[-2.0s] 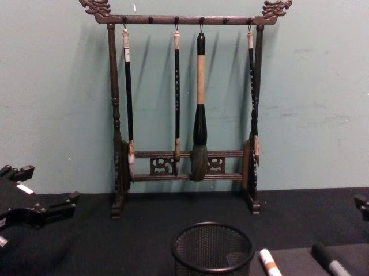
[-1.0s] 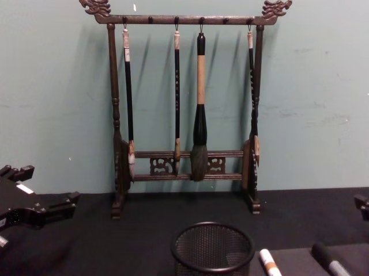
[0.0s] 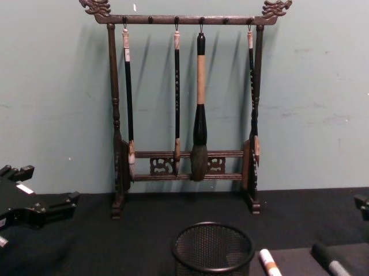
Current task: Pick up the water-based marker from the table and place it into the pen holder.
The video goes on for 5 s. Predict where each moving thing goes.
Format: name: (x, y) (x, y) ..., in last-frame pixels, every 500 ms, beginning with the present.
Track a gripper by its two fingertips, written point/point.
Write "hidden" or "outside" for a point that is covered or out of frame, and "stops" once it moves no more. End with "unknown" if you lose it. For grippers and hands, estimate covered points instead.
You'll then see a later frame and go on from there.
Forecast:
robot's right gripper: (361, 200)/outside (361, 200)/outside (362, 199)/outside (364, 201)/outside (330, 219)/outside (312, 249)/(351, 230) (311, 261)/(351, 243) (312, 267)/(352, 250) (311, 269)/(351, 251) (309, 266)/(349, 250) (309, 270)/(349, 253)

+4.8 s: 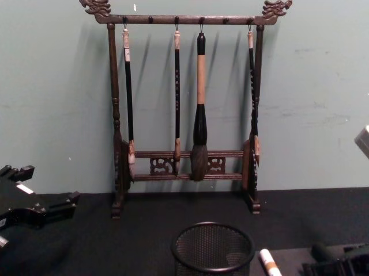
black and silver marker: (338, 269) (338, 269) (338, 269) (335, 269) (338, 260) (336, 193) (304, 169) (264, 165) (229, 176) (210, 189) (200, 201)
robot's right gripper: (309, 269)/(348, 252) (309, 270)/(349, 253) (314, 267)/(342, 255) (325, 263)/(335, 259) (323, 248)/(333, 244) (316, 179)/(326, 174) (290, 137)/(299, 132) (243, 140)/(252, 135) (208, 150)/(217, 146) (188, 163)/(196, 157) (179, 180)/(188, 174)

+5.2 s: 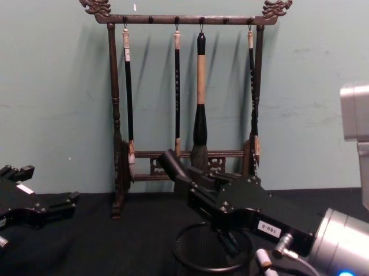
black and silver marker: (200, 204) (199, 237) (206, 239) stops
robot's right gripper: (179, 181)/(188, 175) (173, 184)/(191, 171) (165, 190)/(199, 166) (175, 182)/(211, 159) (236, 156)/(272, 138) (276, 192)/(313, 176) (256, 230)/(294, 211) (250, 251)/(287, 231) (248, 265)/(286, 245) (247, 269)/(285, 250) outside/(285, 257)

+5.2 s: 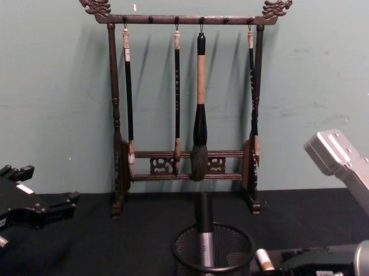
white marker with gold band: (269, 270) (269, 270) (269, 270) (269, 270) (269, 270) (268, 271) (268, 272) (271, 237) (274, 202) (249, 186) (215, 189)
robot's right gripper: outside/(285, 257) outside/(284, 257) outside/(284, 257) outside/(284, 257) outside/(281, 258) (257, 272)/(273, 263) (263, 269)/(270, 265) (262, 242)/(269, 238) (259, 183)/(266, 180) (228, 148)/(235, 145) (194, 160)/(201, 158)

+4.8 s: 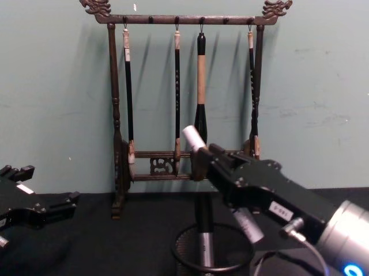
black and silver marker: (206, 239) (206, 239) (206, 239) (205, 239) (208, 239) (219, 239) (222, 239) stops
white marker with gold band: (223, 183) (212, 192) (206, 195) (200, 203) (196, 222) (205, 236) (207, 239) stops
robot's right gripper: (201, 154)/(209, 151) (190, 165)/(198, 162) (184, 166)/(192, 163) (180, 169)/(187, 166) (176, 170)/(190, 164) (165, 173)/(199, 160) (169, 164)/(209, 150) (215, 130)/(255, 119) (287, 162)/(328, 150) (307, 207)/(349, 189) (306, 209)/(348, 190)

